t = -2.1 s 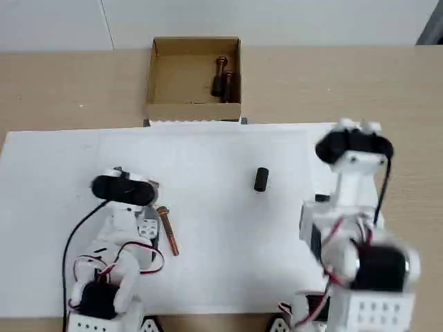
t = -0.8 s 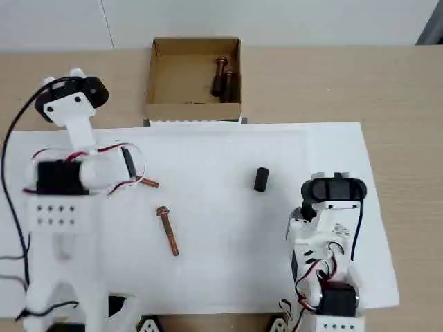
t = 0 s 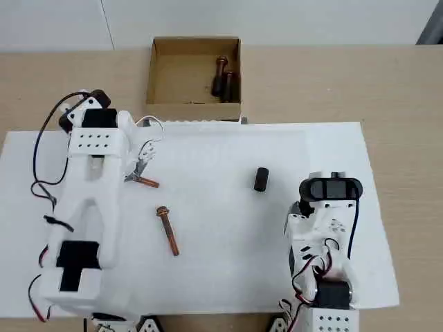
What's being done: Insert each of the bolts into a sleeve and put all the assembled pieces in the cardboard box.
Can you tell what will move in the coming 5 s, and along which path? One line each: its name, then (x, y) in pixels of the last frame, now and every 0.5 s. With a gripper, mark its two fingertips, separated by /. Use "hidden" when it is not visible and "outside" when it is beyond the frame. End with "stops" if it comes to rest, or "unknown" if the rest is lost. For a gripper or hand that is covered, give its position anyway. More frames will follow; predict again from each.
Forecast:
copper-coloured bolt: (136, 178) (136, 178) (136, 178) (136, 178) (135, 181) (133, 184) (133, 177) (136, 156) (139, 134) (142, 151) (159, 165)
black sleeve: (307, 207) (307, 207) (307, 206) (307, 206) (307, 206) (307, 206) (304, 206) (297, 206) (290, 205) (270, 204) (233, 199)
left gripper: (121, 182)/(136, 177) (117, 186)/(134, 175) (115, 182)/(134, 169) (115, 181)/(134, 168) (116, 183)/(132, 171) (116, 185)/(129, 175) (120, 176)/(130, 169) (126, 152)/(137, 148) (133, 127)/(145, 127) (137, 140)/(147, 139) (147, 154)/(159, 151)
right gripper: (298, 203)/(314, 202) (298, 203)/(314, 202) (298, 199)/(314, 199) (298, 199)/(314, 199) (298, 199)/(314, 199) (298, 199)/(314, 199) (295, 199)/(311, 198) (287, 199)/(303, 197) (279, 199)/(296, 196) (262, 203)/(277, 196) (225, 204)/(239, 194)

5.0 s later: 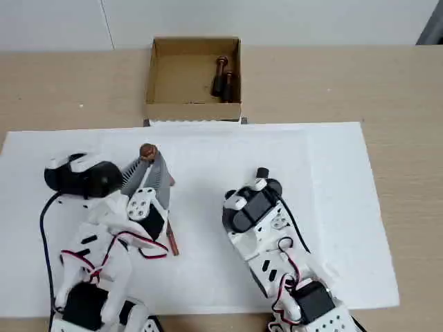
copper-coloured bolt: (159, 165) (170, 170) (182, 176) (189, 183) (198, 196) (205, 207) (211, 209) (233, 200) (275, 186) (286, 164) (276, 118)
black sleeve: (233, 199) (213, 205) (210, 201) (208, 204) (209, 206) (209, 207) (210, 207) (229, 198) (273, 184) (285, 163) (268, 106)
left gripper: (147, 154)/(159, 151) (155, 160)/(168, 157) (167, 164)/(180, 161) (174, 171)/(186, 168) (184, 185)/(195, 182) (183, 190)/(200, 189) (169, 175)/(200, 177) (140, 165)/(158, 167) (133, 177)/(139, 177) (140, 181)/(146, 181) (140, 182)/(146, 182)
right gripper: (225, 204)/(239, 194) (206, 208)/(220, 198) (201, 203)/(214, 191) (197, 206)/(211, 193) (198, 207)/(211, 193) (197, 208)/(210, 193) (196, 208)/(210, 193) (219, 200)/(233, 188) (263, 185)/(280, 179) (274, 158)/(291, 155) (258, 102)/(274, 98)

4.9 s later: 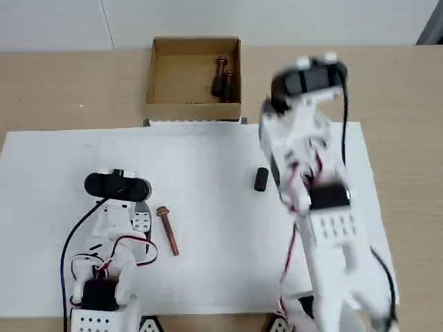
copper-coloured bolt: (276, 118) hidden hidden hidden hidden (208, 89) stops
black sleeve: (277, 112) (232, 83) hidden hidden hidden (209, 92) stops
right gripper: (266, 106)/(282, 102) (225, 85)/(239, 80) (197, 84)/(209, 77) (192, 83)/(213, 70) (197, 69)/(217, 58) (217, 82)/(232, 76) (248, 114)/(263, 111) (260, 147)/(278, 146) (251, 172)/(273, 171) (243, 178)/(271, 176) (245, 178)/(265, 176)

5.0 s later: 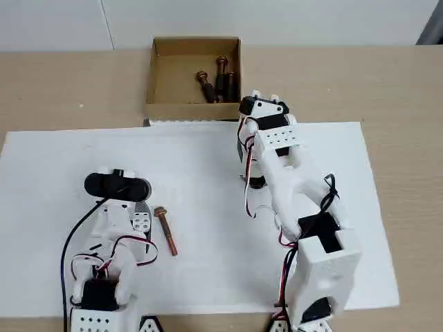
black sleeve: (257, 178) (273, 183) (289, 189) (308, 199) (322, 211) (325, 212) (325, 211) (325, 209) stops
white paper sheet: (201, 210) (201, 210) (201, 210) (201, 210) (201, 210) (201, 210) (201, 210) (201, 210) (201, 210) (199, 210) (191, 207)
left gripper: (140, 182)/(146, 182) (133, 181)/(139, 181) (125, 180)/(132, 180) (114, 184)/(121, 184) (105, 188)/(112, 188) (114, 203)/(122, 202) (128, 216)/(137, 215) (143, 220)/(154, 217) (151, 225)/(169, 221) (150, 231)/(176, 226) (154, 228)/(168, 224)
right gripper: (245, 178)/(265, 176) (262, 185)/(281, 184) (280, 191)/(297, 192) (298, 200)/(315, 204) (311, 211)/(329, 216) (313, 212)/(331, 218) (313, 211)/(331, 216) (313, 208)/(331, 214) stops

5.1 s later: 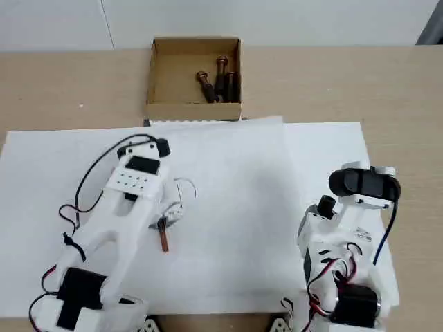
copper-coloured bolt: (162, 227) (173, 180) (179, 146) (164, 159) (154, 172) (164, 181) (182, 186) (186, 186) (191, 187) (196, 195) (206, 206)
black sleeve: (325, 207) (323, 207) (311, 208) hidden hidden (204, 207) (203, 210) (205, 207) (206, 204) (207, 203) hidden
left gripper: (154, 227)/(167, 224) (165, 180)/(178, 177) (174, 143)/(186, 143) (158, 155)/(170, 154) (146, 167)/(159, 165) (156, 176)/(169, 173) (172, 179)/(186, 175) (176, 179)/(189, 176) (180, 179)/(193, 176) (183, 184)/(198, 183) (185, 189)/(207, 191)
right gripper: (314, 206)/(332, 212) (311, 205)/(330, 211) (300, 207)/(318, 207) (258, 205)/(273, 200) (219, 205)/(233, 196) (197, 213)/(211, 202) (196, 215)/(209, 203) (197, 212)/(210, 200) (199, 210)/(212, 198) stops

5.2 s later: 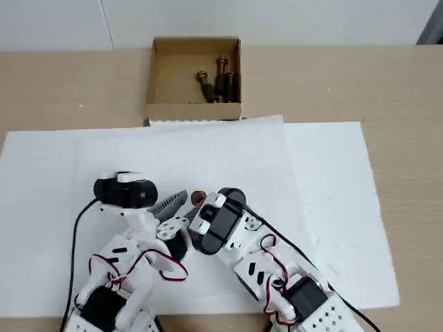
copper-coloured bolt: (210, 211) (217, 205) (246, 194) (272, 184) (267, 135) (243, 72) (226, 69) (212, 82) (198, 95) (195, 98) (195, 98)
black sleeve: hidden (219, 201) hidden (273, 184) (265, 135) (242, 69) (224, 67) (208, 81) (192, 94) (189, 97) (189, 97)
left gripper: (186, 191)/(211, 194) (170, 180)/(185, 182) (150, 179)/(156, 179) (142, 182)/(149, 182) stops
right gripper: (200, 210)/(213, 198) (207, 206)/(220, 195) (233, 195)/(248, 185) (258, 185)/(275, 179) (254, 138)/(272, 134) (233, 76)/(249, 72) (219, 68)/(236, 62) (208, 74)/(226, 65) (197, 80)/(216, 68) (221, 67)/(237, 57) (254, 49)/(267, 42)

